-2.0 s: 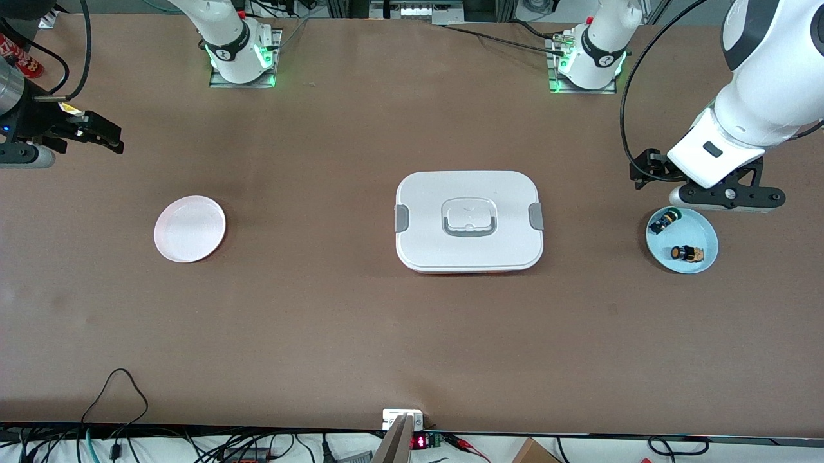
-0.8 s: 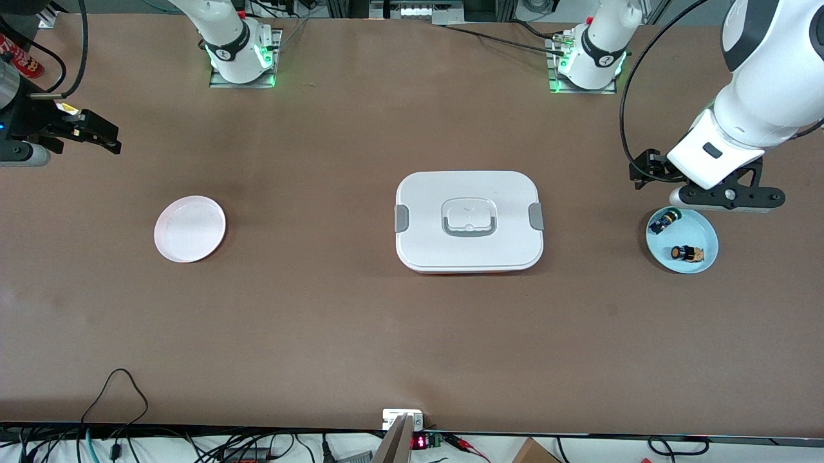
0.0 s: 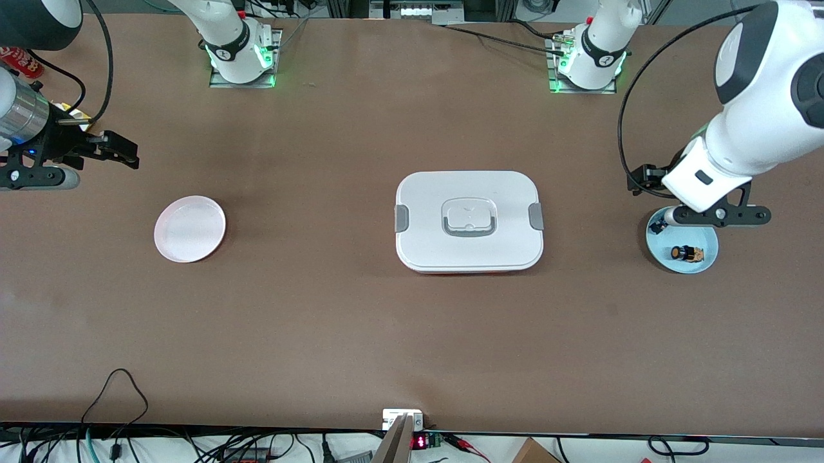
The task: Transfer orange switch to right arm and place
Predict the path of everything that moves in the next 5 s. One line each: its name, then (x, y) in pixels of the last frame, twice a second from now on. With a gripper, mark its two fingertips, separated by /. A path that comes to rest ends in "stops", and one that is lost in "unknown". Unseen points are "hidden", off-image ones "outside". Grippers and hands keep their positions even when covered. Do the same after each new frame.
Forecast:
orange and black switch: (688, 253) hidden (688, 253) (688, 253) (688, 253) (688, 253) (688, 253) (688, 253) (683, 249) (671, 239) (598, 227)
robot's left gripper: (635, 191)/(686, 191) (641, 213)/(685, 210) (661, 228)/(702, 228) (673, 246)/(711, 251) (679, 251)/(716, 257) (679, 253)/(714, 259) (671, 250)/(705, 256) (672, 250)/(704, 256) (674, 252)/(699, 256) (663, 236)/(689, 244) (588, 215)/(607, 235)
robot's right gripper: (85, 167)/(135, 166) (89, 167)/(139, 166) (91, 166)/(140, 165) (96, 165)/(146, 163) (96, 163)/(146, 161) (96, 163)/(145, 161) (96, 163)/(146, 161) (96, 163)/(146, 161) (97, 160)/(147, 158) (98, 159)/(147, 157) (114, 159)/(160, 156)

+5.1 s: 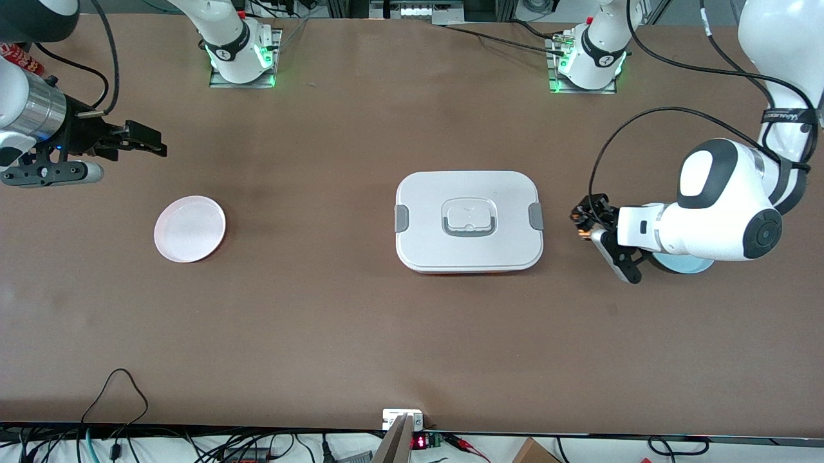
orange and black switch: (585, 225) (509, 217) (448, 209) (414, 200) (384, 191) (367, 187) stops
robot's left gripper: (575, 212)/(591, 233) (503, 201)/(506, 231) (442, 194)/(440, 228) (374, 177)/(375, 212) (361, 170)/(363, 205) stops
robot's right gripper: (119, 158)/(163, 154) (177, 148)/(205, 138) (220, 155)/(226, 149) (246, 165)/(239, 168) (301, 167)/(296, 174) (334, 175)/(328, 185) (358, 181)/(353, 192) (366, 182)/(361, 193) (370, 181)/(366, 191) (373, 181)/(370, 188) (377, 183)/(375, 186)

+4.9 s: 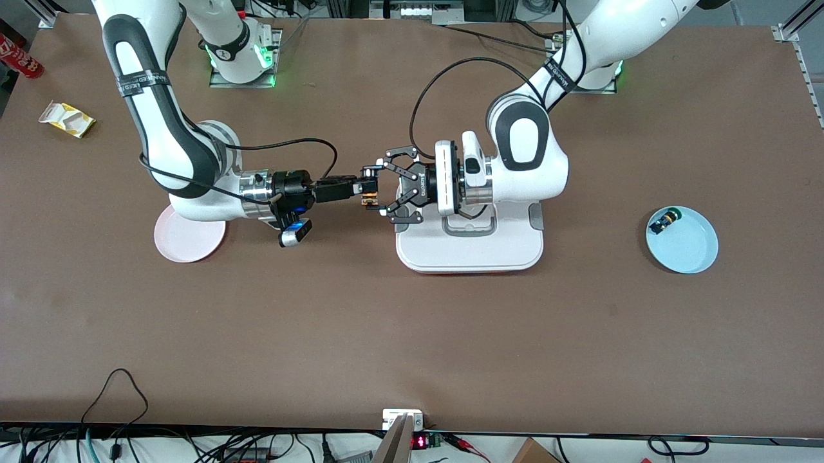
orange and black switch: (369, 188) (369, 188) (367, 188) (360, 188) (340, 187) (306, 184) (271, 184) (234, 197) hidden hidden hidden
robot's left gripper: (363, 173)/(366, 207) (364, 173)/(366, 207) (365, 164)/(368, 210) (363, 161)/(367, 208) (367, 160)/(370, 208) (400, 161)/(399, 210) (441, 153)/(445, 198) (519, 142)/(539, 175) (587, 161)/(627, 181) (643, 190)/(694, 201) (693, 184)/(747, 186)
robot's right gripper: (376, 182)/(375, 186) (377, 183)/(375, 186) (377, 183)/(375, 186) (370, 184)/(368, 187) (352, 183)/(351, 186) (304, 183)/(306, 182) (270, 182)/(277, 175) (227, 204)/(237, 193) (187, 219)/(196, 205) (177, 234)/(182, 218) (180, 234)/(185, 219)

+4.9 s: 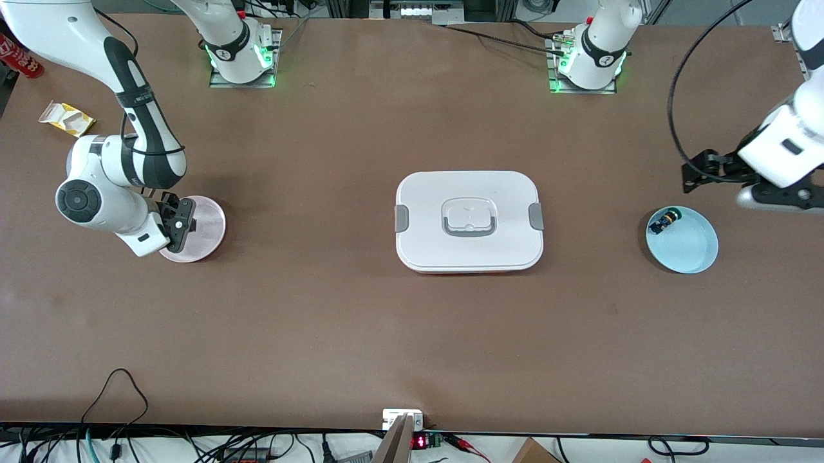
robot's left gripper: (687, 189)/(741, 192) (688, 177)/(741, 179) (694, 176)/(748, 178) (687, 173)/(741, 176) (683, 169)/(736, 172) (678, 167)/(731, 171) stops
robot's right gripper: (177, 235)/(182, 220) (185, 234)/(190, 219) (179, 241)/(187, 220) (155, 248)/(172, 217) (158, 238)/(185, 211) (170, 201)/(205, 194) (140, 191)/(182, 188) (88, 189)/(139, 188) (70, 194)/(120, 196) (69, 178)/(118, 181) (67, 175)/(116, 177)

